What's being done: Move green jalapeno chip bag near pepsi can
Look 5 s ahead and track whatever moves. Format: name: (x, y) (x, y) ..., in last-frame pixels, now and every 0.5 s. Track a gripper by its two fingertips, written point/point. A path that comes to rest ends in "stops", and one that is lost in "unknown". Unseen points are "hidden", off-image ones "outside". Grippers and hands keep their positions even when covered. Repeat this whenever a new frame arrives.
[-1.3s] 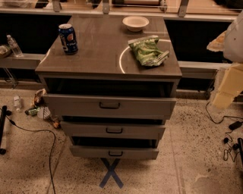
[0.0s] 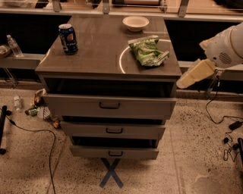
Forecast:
green jalapeno chip bag: (148, 51) (148, 51) (148, 51) (148, 51) (145, 51) (141, 52) (137, 52) (131, 50) (115, 43) (99, 41) (90, 43)
robot gripper with yellow fingers: (179, 84)/(201, 45) (165, 71)/(192, 44) (161, 67)/(189, 43) (149, 58)/(178, 39) (142, 55)/(166, 39) (137, 54)/(154, 42) (132, 53)/(142, 45) (128, 49)/(134, 44) (113, 39)/(118, 36) (97, 36)/(102, 33) (88, 37)/(93, 34)

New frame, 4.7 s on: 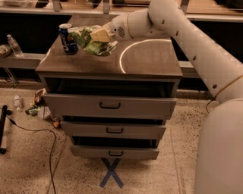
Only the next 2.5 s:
green jalapeno chip bag: (93, 41) (89, 44) (84, 47) (81, 51) (82, 56) (82, 56)
robot gripper with yellow fingers: (92, 36)/(96, 33) (86, 38)/(91, 34) (80, 40)/(86, 36) (77, 41)/(88, 34) (81, 42)/(107, 25) (101, 34)/(129, 19)

